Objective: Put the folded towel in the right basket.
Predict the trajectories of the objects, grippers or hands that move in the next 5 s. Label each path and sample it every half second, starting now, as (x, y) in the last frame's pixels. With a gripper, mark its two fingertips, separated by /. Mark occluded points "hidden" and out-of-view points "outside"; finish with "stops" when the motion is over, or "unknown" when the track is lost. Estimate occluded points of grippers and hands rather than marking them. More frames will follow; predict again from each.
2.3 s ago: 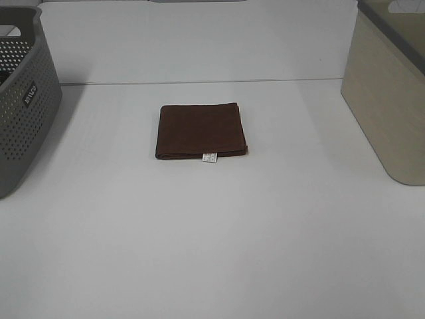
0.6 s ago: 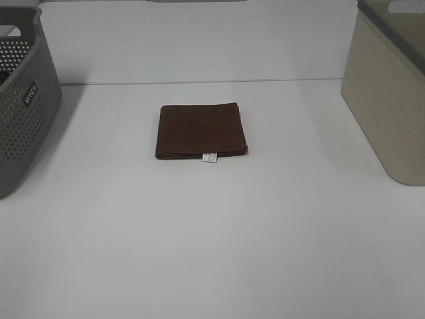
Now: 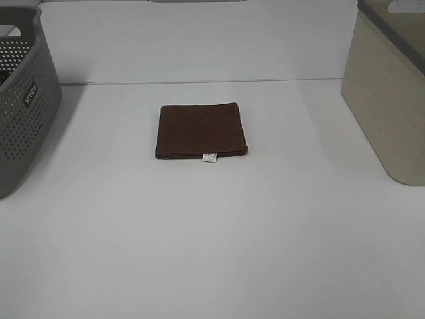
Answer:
black robot gripper: outside outside outside outside outside outside outside (245, 69)/(281, 77) (236, 104)/(267, 116) (230, 121)/(253, 131) (224, 132)/(231, 132)

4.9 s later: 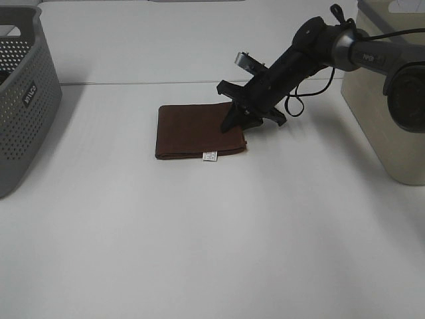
folded brown towel: (200, 131) (225, 80) (268, 27) (325, 4) hidden (422, 37) hidden hidden hidden hidden hidden
black robot gripper: (223, 131)/(232, 132) (240, 66)/(245, 68) (253, 11)/(258, 13) outside outside outside outside outside (422, 19)/(424, 27) outside outside

